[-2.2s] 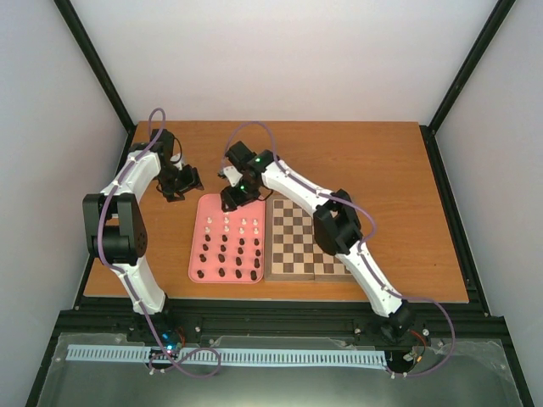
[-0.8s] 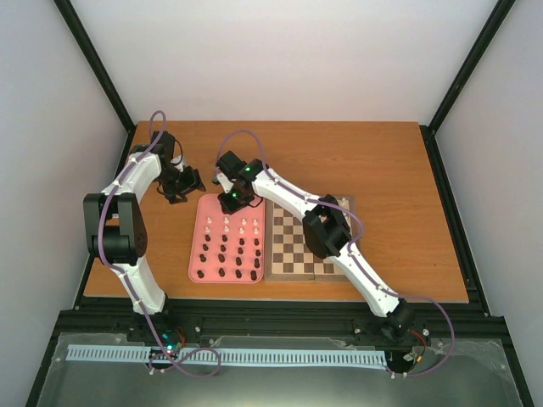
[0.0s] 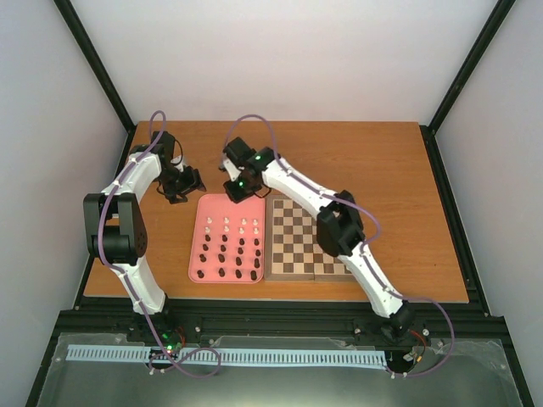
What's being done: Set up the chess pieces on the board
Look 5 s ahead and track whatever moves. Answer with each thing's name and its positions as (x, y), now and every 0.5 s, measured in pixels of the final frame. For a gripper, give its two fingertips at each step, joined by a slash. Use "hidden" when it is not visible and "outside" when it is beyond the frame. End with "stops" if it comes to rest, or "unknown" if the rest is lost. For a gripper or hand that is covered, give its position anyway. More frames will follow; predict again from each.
robot's right gripper: (232, 199)/(234, 198) (320, 197)/(323, 196) (352, 246)/(355, 246) (349, 253)/(351, 253) (349, 255)/(351, 255) (349, 256)/(352, 256) (347, 255)/(352, 256) (347, 255)/(357, 256) (338, 213)/(355, 215) (260, 202)/(274, 196) (250, 224)/(261, 218)

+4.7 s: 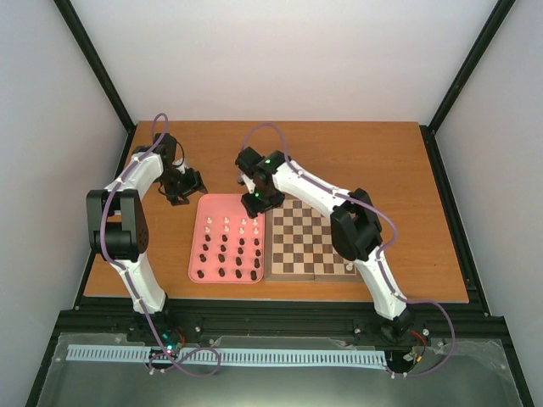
white pawn: (255, 221) (255, 221) hidden hidden hidden (322, 198) (329, 204) stops
robot's right gripper: (250, 217)/(263, 210) (251, 224)/(261, 219) (252, 226)/(259, 222) (254, 221)/(255, 221) (279, 191)/(280, 191) (320, 196)/(321, 196) (330, 205)/(330, 205) (334, 204)/(334, 204) stops

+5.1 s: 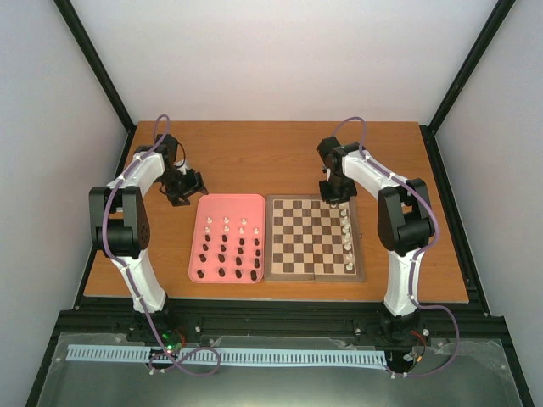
white pawn: (255, 231) (255, 231) (255, 231) (255, 231) hidden hidden hidden hidden (334, 211) stops
robot's right gripper: (334, 204)/(337, 203) (330, 198)/(337, 197) (256, 203)/(266, 198) (252, 229)/(260, 224) (253, 236)/(260, 231) (255, 232)/(256, 231) (259, 214)/(260, 213) (329, 209)/(329, 209) (334, 209)/(335, 209) (335, 212)/(336, 212) (333, 214)/(337, 213)

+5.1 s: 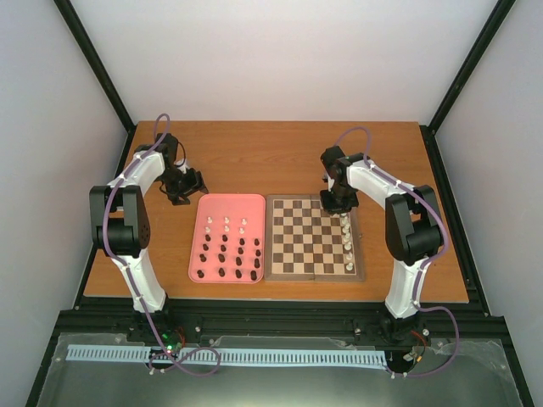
white pawn: (243, 221) (243, 221) (243, 221) (243, 221) hidden hidden hidden hidden (335, 221) stops
robot's right gripper: (332, 214)/(337, 213) (327, 200)/(337, 198) (250, 205)/(260, 201) (240, 219)/(249, 214) (241, 225)/(246, 222) (249, 217)/(250, 216) (314, 208)/(315, 207) (331, 223)/(332, 223) (337, 222)/(338, 222) (335, 221)/(337, 221) (329, 220)/(338, 218)

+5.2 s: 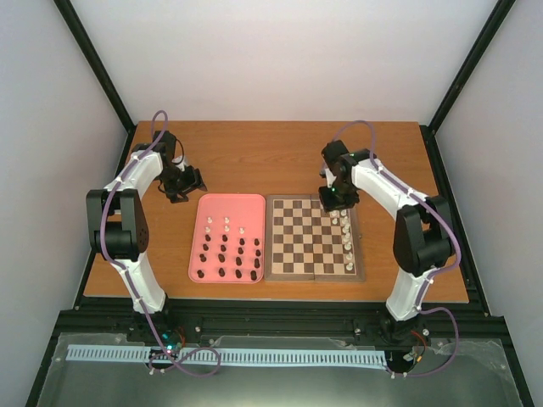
white pawn: (242, 230) (242, 230) hidden hidden (242, 230) hidden hidden hidden hidden hidden (335, 231)
robot's right gripper: (325, 211)/(335, 209) (256, 205)/(266, 200) (233, 227)/(242, 220) (235, 232)/(242, 227) (236, 232)/(241, 227) (238, 233)/(242, 230) (244, 224)/(245, 223) (312, 212)/(313, 212) (332, 231)/(333, 231) (336, 230)/(337, 230) (335, 230)/(338, 230)

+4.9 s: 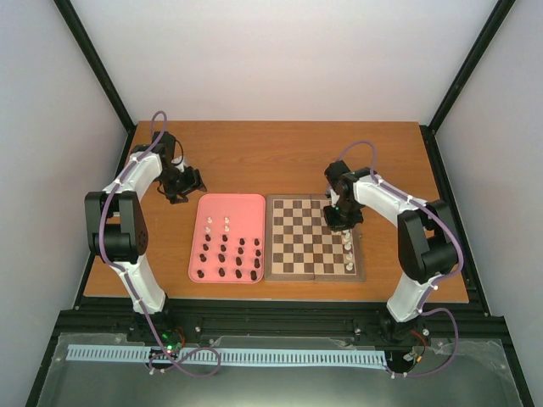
robot's right gripper: (335, 230)/(338, 230) (332, 229)/(337, 228) (296, 205)/(308, 201) (230, 214)/(241, 207) (223, 220)/(232, 214) (222, 220)/(229, 216) (224, 220)/(226, 219) (247, 206)/(247, 205) (318, 228)/(319, 228) (332, 236)/(333, 236) (335, 236)/(336, 236)

